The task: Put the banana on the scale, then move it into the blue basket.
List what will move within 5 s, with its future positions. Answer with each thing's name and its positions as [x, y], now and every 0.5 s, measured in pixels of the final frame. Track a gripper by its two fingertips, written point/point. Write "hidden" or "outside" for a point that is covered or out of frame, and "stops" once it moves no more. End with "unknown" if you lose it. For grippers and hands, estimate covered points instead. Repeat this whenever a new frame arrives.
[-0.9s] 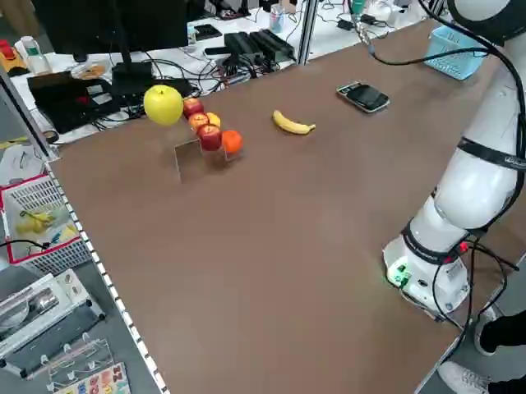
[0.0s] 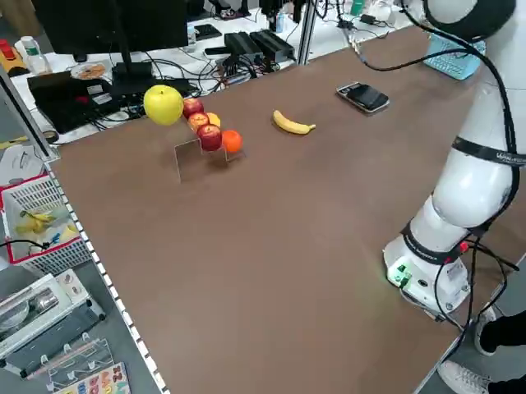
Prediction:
yellow banana: [293, 125] [293, 125] [293, 125] [293, 125] [299, 109] [305, 93] [328, 88] [361, 90] stops
black robot gripper: [274, 26]/[297, 21] [277, 60]/[296, 54] [280, 94]/[296, 86] [284, 127]/[295, 118] [292, 113]/[301, 104] [301, 98]/[307, 89] [326, 94]/[331, 85] [362, 97]/[367, 88] [367, 87]/[372, 78] [365, 73]/[370, 64] [344, 52]/[349, 42]

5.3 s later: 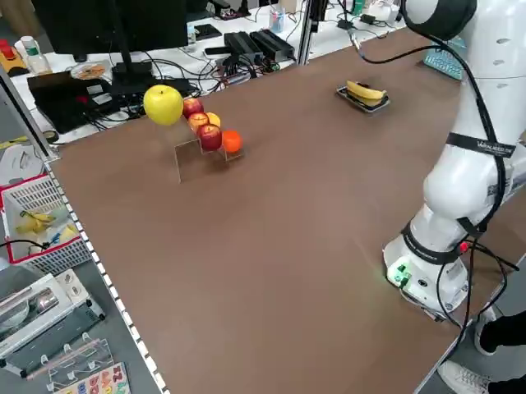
yellow banana: [365, 91] [365, 91] [365, 91] [365, 91] [365, 92] [366, 94] [376, 73] [386, 53] hidden hidden hidden
black robot gripper: [314, 32]/[321, 22] [333, 58]/[339, 49] [352, 85]/[358, 76] [359, 97]/[366, 88] [360, 100]/[367, 90] [360, 100]/[367, 90] [371, 78]/[378, 69] [382, 56]/[388, 48] outside outside outside

